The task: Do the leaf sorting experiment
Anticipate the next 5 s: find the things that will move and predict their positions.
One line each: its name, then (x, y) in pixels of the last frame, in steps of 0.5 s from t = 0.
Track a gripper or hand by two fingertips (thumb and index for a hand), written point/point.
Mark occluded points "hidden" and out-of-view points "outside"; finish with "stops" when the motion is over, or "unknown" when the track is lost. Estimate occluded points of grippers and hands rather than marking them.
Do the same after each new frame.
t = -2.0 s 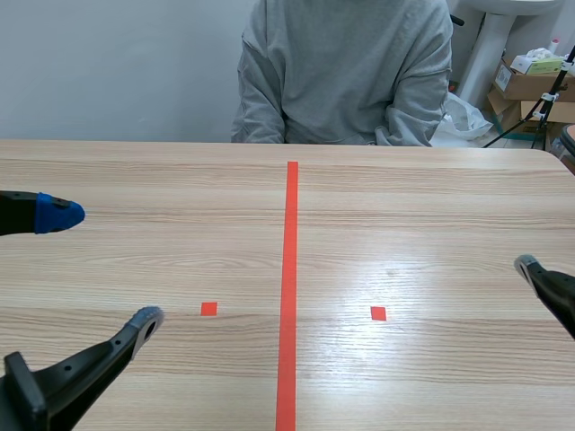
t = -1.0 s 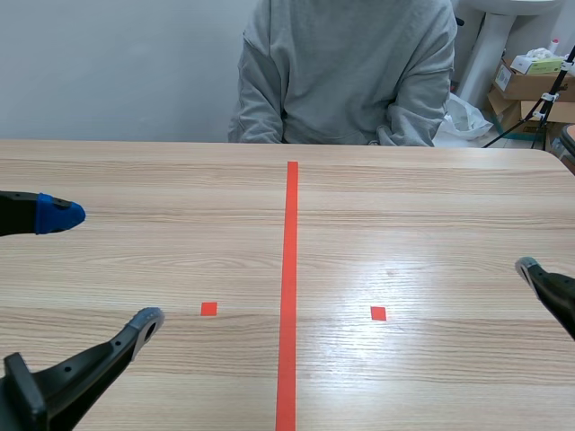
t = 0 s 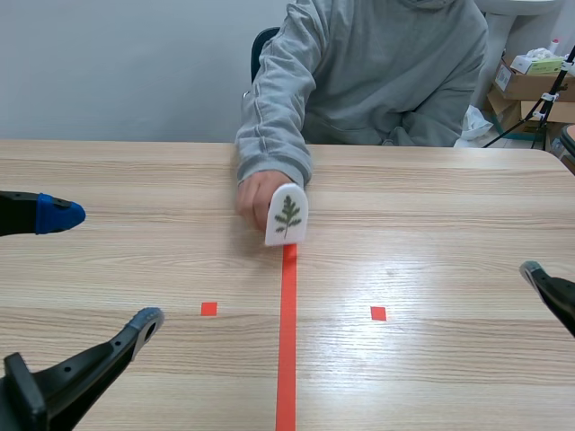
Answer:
white card with green lobed leaf: (287, 215) (290, 242) stops
hand on the left: (295, 218)/(274, 229) (311, 247)/(277, 254) (330, 155)/(299, 151) outside outside outside outside outside outside outside outside
hand on the right: outside outside outside outside outside outside outside outside (286, 112)/(287, 132) (292, 68)/(290, 94) outside
robot's left gripper: (79, 219)/(152, 304) (79, 220)/(151, 305) (79, 220)/(151, 305) (79, 220)/(151, 305) (79, 220)/(151, 305) (79, 220)/(151, 305) (79, 221)/(151, 306) (71, 232)/(151, 304) stops
robot's right gripper: (536, 259)/outside (538, 262)/outside (538, 262)/outside (538, 262)/outside (538, 262)/outside (538, 262)/outside (519, 230)/outside (414, 217)/(468, 174) (317, 234)/(361, 201) (277, 255)/(320, 221) (273, 249)/(308, 221)

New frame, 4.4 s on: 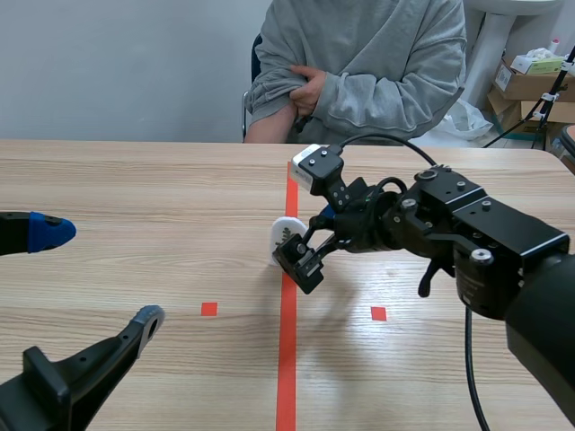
white card with green lobed leaf: (290, 242) (289, 245) (287, 247) (286, 250) (425, 212) (534, 189) (520, 223) (514, 230) stops
robot's right gripper: (281, 249)/(324, 215) (272, 250)/(309, 220) (271, 246)/(288, 231) (275, 239)/(278, 236) (379, 171)/(382, 170) (542, 170)/(547, 171) (520, 203)/(526, 204) (494, 203)/(558, 207) (501, 219)/outside (511, 222)/outside (501, 247)/(573, 204)

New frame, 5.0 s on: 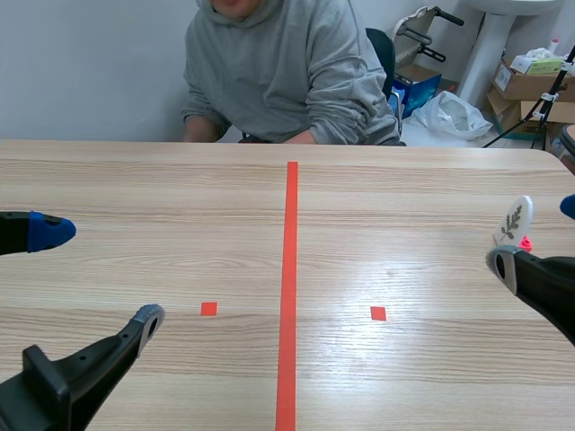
white card with ginkgo leaf: hidden hidden (272, 128) (289, 209) (292, 239) (290, 250) stops
hand on the left: outside outside (279, 124)/(255, 141) (300, 222)/(271, 229) (313, 191)/(289, 191) (320, 136)/(304, 131) outside outside outside outside outside
robot's left gripper: (70, 235)/(151, 304) (72, 233)/(153, 302) (72, 227)/(154, 297) (72, 227)/(154, 297) (72, 227)/(154, 297) (72, 227)/(154, 297) (72, 227)/(154, 297) (72, 227)/(154, 297) (72, 227)/(154, 297) (73, 232)/(152, 301) (131, 218)/(180, 277)
robot's right gripper: (501, 247)/(573, 204) (498, 245)/(572, 207) (499, 254)/(572, 214) (499, 256)/(573, 215) (499, 256)/(573, 215) (499, 256)/(573, 215) (499, 256)/(573, 215) (499, 256)/(573, 215) (499, 256)/(573, 215) (499, 256)/(573, 215) (501, 263)/outside

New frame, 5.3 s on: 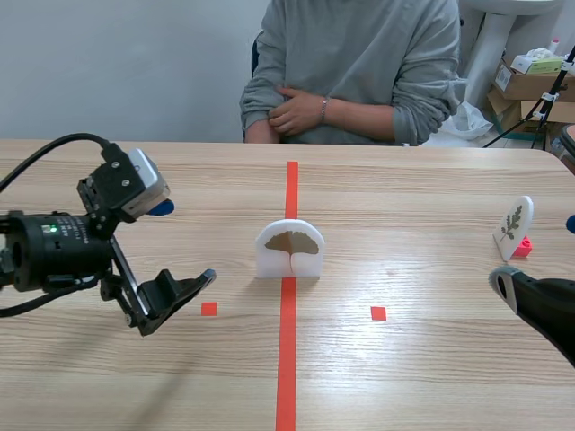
white card with ginkgo leaf: (290, 250) (290, 250) (290, 250) (292, 250) (296, 257) (277, 198) (134, 175) (72, 210) (56, 218) stops
hand on the right: (278, 90)/(269, 114) (253, 111)/(243, 125) (236, 134)/(229, 143) outside outside outside outside outside outside outside outside
robot's left gripper: (169, 212)/(208, 270) (244, 223)/(276, 278) (272, 240)/(305, 292) (283, 253)/(296, 273) (291, 260)/(292, 262) (272, 204)/(273, 205) (131, 183)/(133, 183) (61, 201)/(62, 201) (53, 221)/(54, 221) (29, 217)/(89, 226) outside/(52, 209)

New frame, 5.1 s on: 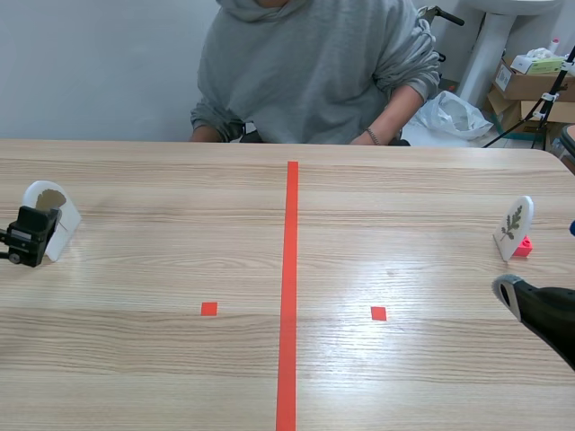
yellow leaf on purple block: hidden hidden (305, 110) (293, 209) (287, 248) stops
hand on the left: outside outside (316, 126)/(304, 142) (305, 222)/(283, 230) outside outside outside outside outside outside outside
robot's left gripper: outside/(52, 211) (58, 176)/(138, 225) (70, 254)/(144, 309) (69, 252)/(145, 306) (69, 252)/(145, 306) (69, 251)/(145, 306) (69, 251)/(145, 306) (69, 251)/(145, 306) (69, 251)/(145, 306) (69, 256)/(144, 309) (104, 227)/(164, 277)

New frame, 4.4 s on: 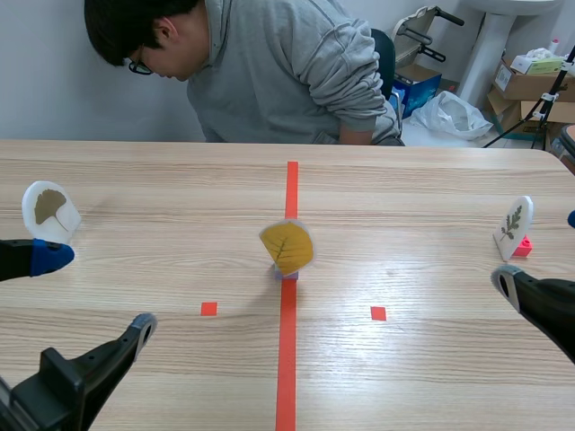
yellow leaf on purple block: (287, 248) (287, 248) (287, 248) (287, 248) (287, 248) (287, 248) (278, 246) (230, 239) (182, 231) (133, 233) (82, 241)
robot's left gripper: (69, 258)/(144, 312) (93, 228)/(158, 279) (183, 224)/(223, 276) (242, 221)/(277, 265) (274, 228)/(306, 277) (280, 236)/(301, 271) (290, 247)/(295, 256) (293, 251)/(293, 251) (222, 206)/(222, 206) (73, 240)/(73, 240) (41, 247)/(41, 247)

